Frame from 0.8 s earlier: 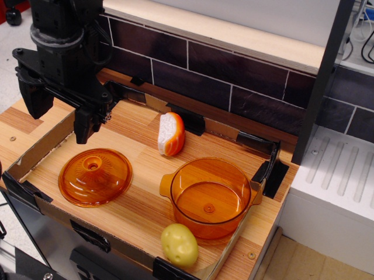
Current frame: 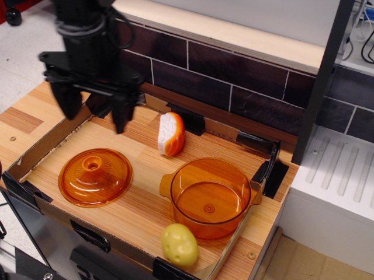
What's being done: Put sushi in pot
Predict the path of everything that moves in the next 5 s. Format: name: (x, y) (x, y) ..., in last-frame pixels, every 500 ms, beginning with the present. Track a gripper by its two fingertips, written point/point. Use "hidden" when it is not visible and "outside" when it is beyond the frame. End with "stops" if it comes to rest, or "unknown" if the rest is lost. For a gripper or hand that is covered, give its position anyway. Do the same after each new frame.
salmon sushi toy: (171, 134) (171, 134) (171, 134) (171, 134) (170, 135) (177, 133) (189, 165) (201, 194) (207, 199) (212, 209) (211, 209)
black robot gripper: (70, 119)/(119, 134) (128, 128)/(178, 134) (151, 139)/(198, 140) (148, 141)/(194, 142) (151, 143)/(189, 144) (160, 142)/(196, 145) (169, 174)/(210, 179) (180, 201)/(221, 209) (187, 207)/(227, 214) (184, 203)/(234, 211) (173, 175)/(231, 181)

